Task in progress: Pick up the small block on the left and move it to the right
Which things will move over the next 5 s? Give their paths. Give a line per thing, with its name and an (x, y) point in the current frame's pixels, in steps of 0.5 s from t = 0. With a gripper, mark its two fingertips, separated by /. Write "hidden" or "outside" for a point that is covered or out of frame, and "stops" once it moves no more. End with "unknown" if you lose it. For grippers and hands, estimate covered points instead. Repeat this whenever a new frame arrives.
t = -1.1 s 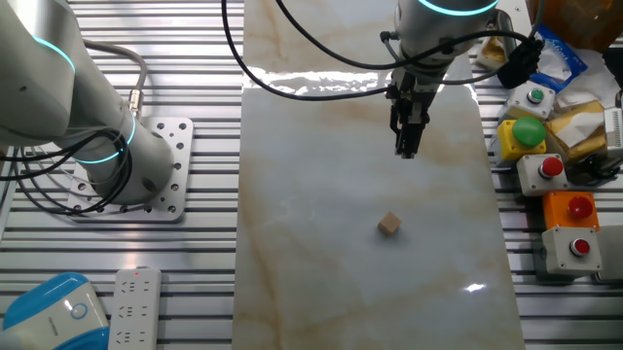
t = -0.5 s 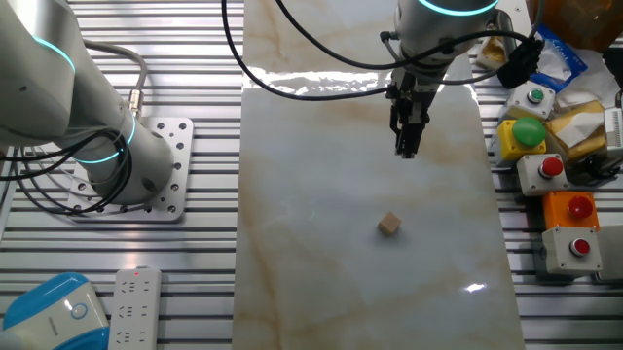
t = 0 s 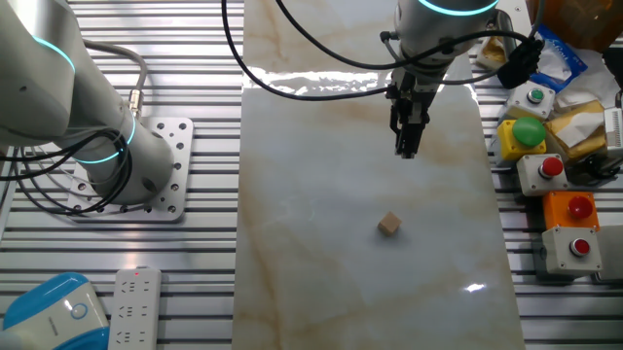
small wooden block: (389, 224) (389, 224) (389, 224) (389, 224) (389, 224) (389, 224) (389, 224) (389, 224) (389, 224) (390, 222) (392, 203)
gripper: (397, 99)/(402, 151) (397, 101)/(400, 151) (399, 130)/(398, 156) (389, 173)/(389, 193) (399, 201)/(401, 222) (394, 206)/(397, 226) (387, 203)/(392, 234) (388, 206)/(395, 236) (387, 208)/(393, 235) (388, 212)/(392, 231) (393, 198)/(397, 217)

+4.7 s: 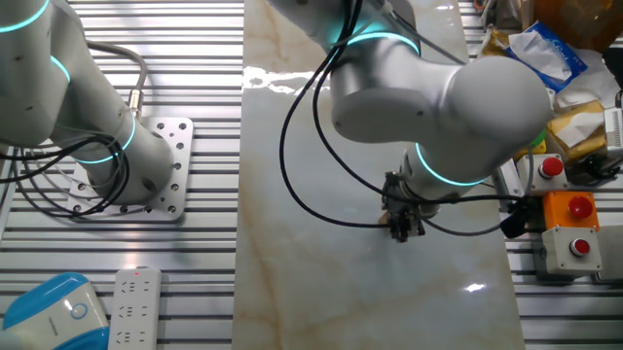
small wooden block: (390, 221) (394, 191) (397, 161) (397, 131) (396, 102) (398, 92) (397, 89) (396, 87) (394, 88) (394, 88) hidden
gripper: (388, 210)/(393, 229) (397, 185)/(400, 204) (397, 150)/(400, 167) (398, 119)/(400, 136) (397, 93)/(398, 108) (399, 82)/(400, 96) (398, 80)/(399, 94) (398, 79)/(398, 94) (396, 80)/(396, 95) (394, 75)/(395, 98) (388, 72)/(391, 104)

